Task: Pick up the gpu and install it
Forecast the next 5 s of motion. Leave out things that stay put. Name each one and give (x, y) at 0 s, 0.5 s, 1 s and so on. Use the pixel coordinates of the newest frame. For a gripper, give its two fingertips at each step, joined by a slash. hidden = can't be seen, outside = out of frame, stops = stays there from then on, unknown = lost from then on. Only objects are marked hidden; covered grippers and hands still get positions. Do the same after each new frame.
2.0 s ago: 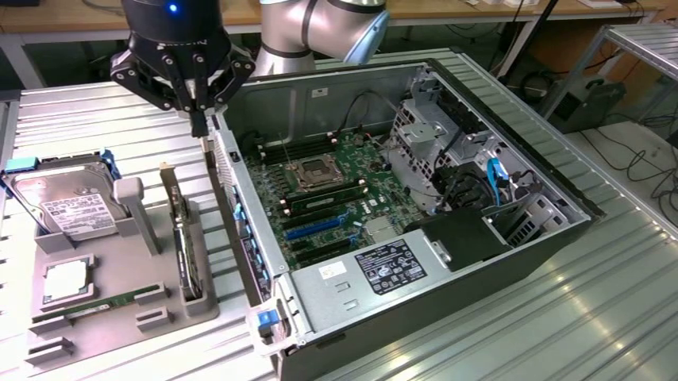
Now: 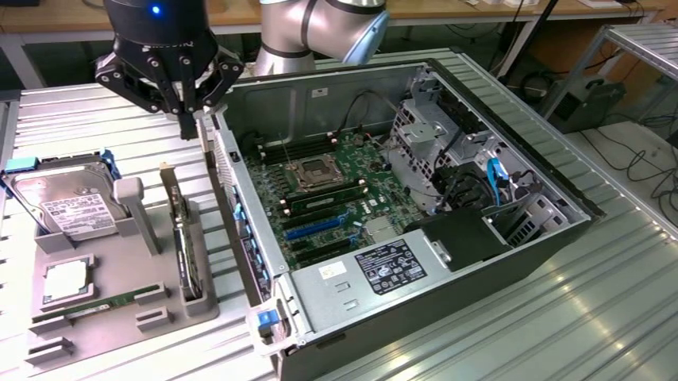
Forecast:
black robot gripper: (184, 139)/(194, 138) (186, 146)/(196, 145) (188, 152)/(197, 151) (188, 153)/(198, 152) (188, 154)/(198, 153) (188, 155)/(198, 154) (188, 155)/(198, 154) (189, 156)/(198, 155) stops

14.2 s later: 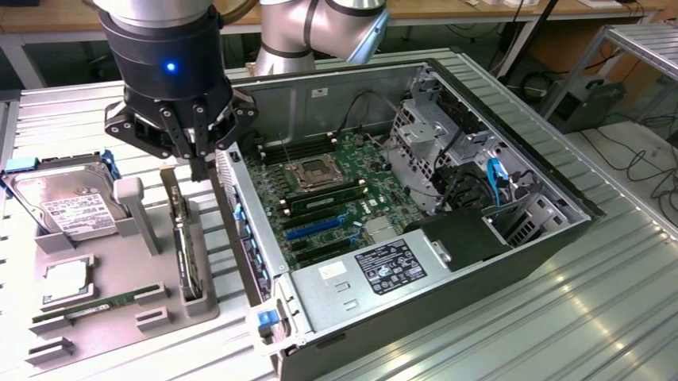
black robot gripper: (195, 181)/(204, 180) (196, 183)/(205, 182) (196, 186)/(206, 185) (197, 188)/(206, 187) (197, 190)/(207, 189) (198, 193)/(207, 192) (198, 194)/(208, 193) (198, 194)/(208, 193) (197, 195)/(212, 193) (193, 196)/(217, 191) (188, 197)/(222, 191)

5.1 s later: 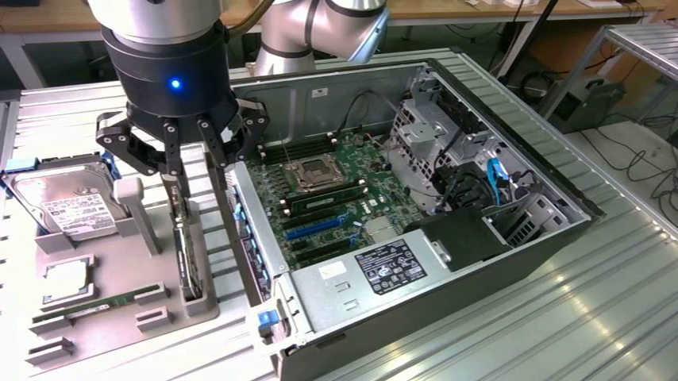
black robot gripper: (186, 197)/(222, 190) (186, 197)/(222, 191) (186, 198)/(222, 192) (186, 200)/(222, 194) (184, 203)/(221, 196) (183, 204)/(220, 198) stops

